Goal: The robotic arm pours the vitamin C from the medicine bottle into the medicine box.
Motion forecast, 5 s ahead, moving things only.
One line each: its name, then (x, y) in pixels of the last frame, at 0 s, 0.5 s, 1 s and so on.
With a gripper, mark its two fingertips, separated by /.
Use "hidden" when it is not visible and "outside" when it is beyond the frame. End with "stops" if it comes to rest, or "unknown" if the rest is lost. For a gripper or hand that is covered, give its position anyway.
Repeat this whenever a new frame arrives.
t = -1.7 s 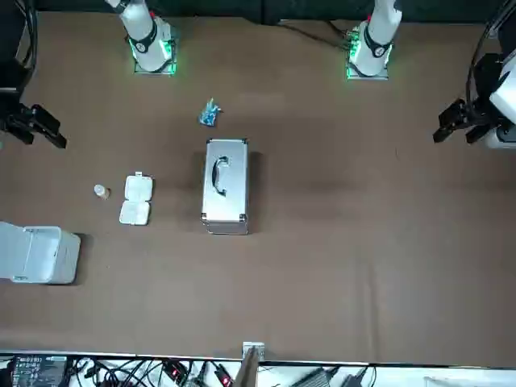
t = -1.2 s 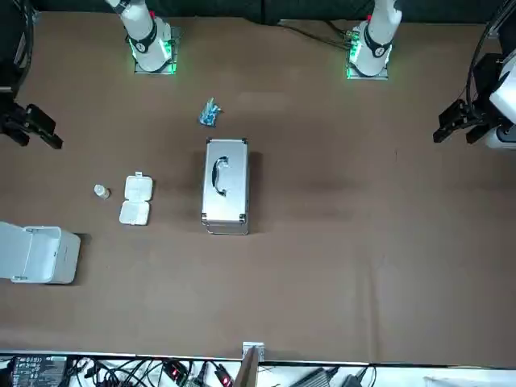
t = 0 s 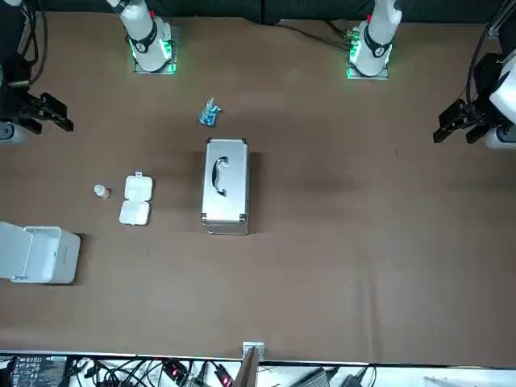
left gripper: (72, 129)/(40, 132) (69, 140)/(40, 150) (66, 150)/(40, 168) (64, 159)/(40, 183) (65, 163)/(44, 185) (71, 166)/(52, 189) (71, 163)/(54, 187) (77, 164)/(62, 189) (84, 165)/(70, 189) (93, 169)/(80, 193) (100, 176)/(85, 198)

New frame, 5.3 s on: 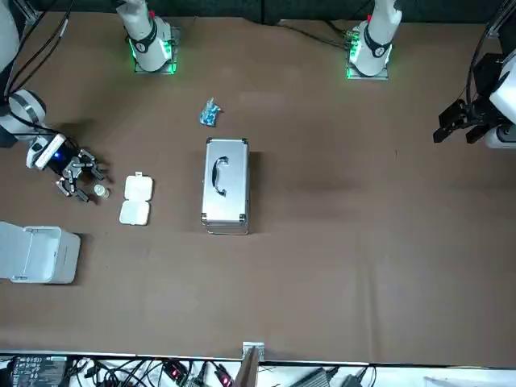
small white medicine bottle: (102, 191) (102, 191) (102, 191) (102, 191) (102, 191) (102, 191) (102, 191) (102, 192) (104, 196) (101, 200) (98, 204)
left gripper: (105, 179)/(89, 201) (110, 181)/(94, 202) (112, 181)/(97, 202) (112, 183)/(97, 204) (112, 185)/(100, 205) (111, 187)/(101, 204) (110, 188)/(103, 203) (111, 190)/(104, 204) (112, 193)/(105, 207) (108, 197)/(101, 211) (104, 200)/(96, 214)

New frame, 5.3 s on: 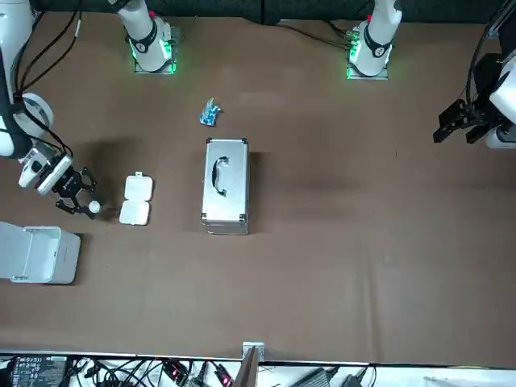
small white medicine bottle: (96, 206) (100, 209) (102, 207) (104, 203) (107, 203) (111, 202) (116, 200) hidden hidden hidden hidden
left gripper: (101, 202)/(93, 217) (106, 205)/(98, 220) (110, 202)/(101, 218) (111, 198)/(103, 214) (114, 197)/(105, 213) (117, 196)/(108, 211) (122, 194)/(113, 209) (127, 193)/(118, 208) (131, 193)/(123, 208) (135, 193)/(127, 207) (138, 194)/(130, 208)

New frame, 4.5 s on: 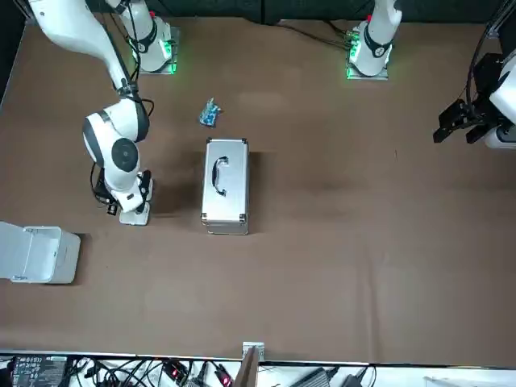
left gripper: (135, 193)/(127, 207) (138, 194)/(130, 208) (139, 194)/(131, 208) (140, 194)/(133, 208) (140, 194)/(132, 208) (139, 195)/(131, 209) (134, 194)/(125, 209) (120, 190)/(112, 206) (110, 188)/(102, 206) (106, 188)/(98, 206) (103, 189)/(95, 206)

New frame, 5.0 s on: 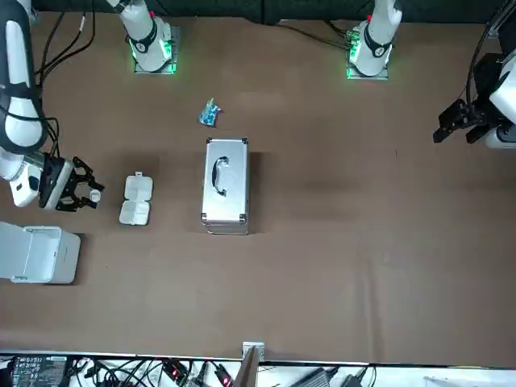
small white medicine bottle: (95, 195) (87, 193) (84, 192) (88, 194) (96, 193) (102, 192) stops
left gripper: (103, 189)/(95, 206) (95, 187)/(87, 205) (92, 187)/(83, 205) (96, 190)/(87, 206) (105, 189)/(95, 204) (111, 188)/(101, 203) (112, 190)/(104, 205) (114, 190)/(105, 205) (113, 189)/(99, 207) (109, 188)/(93, 207) (110, 180)/(95, 201)

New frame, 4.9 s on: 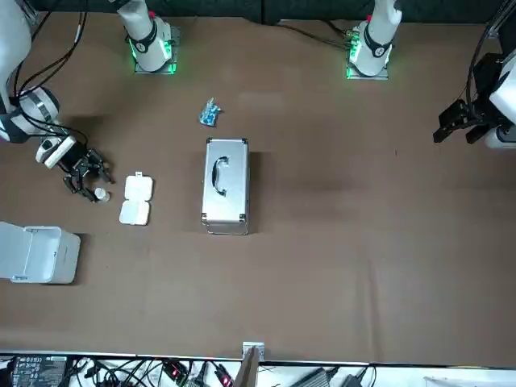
left gripper: (111, 181)/(97, 202) (103, 175)/(89, 196) (95, 169)/(81, 191) (90, 162)/(75, 185) (87, 162)/(71, 183) (88, 163)/(69, 182) (92, 163)/(69, 174) (96, 161)/(69, 167) (77, 152)/(47, 154) (75, 151)/(45, 150) (69, 142)/(39, 142)

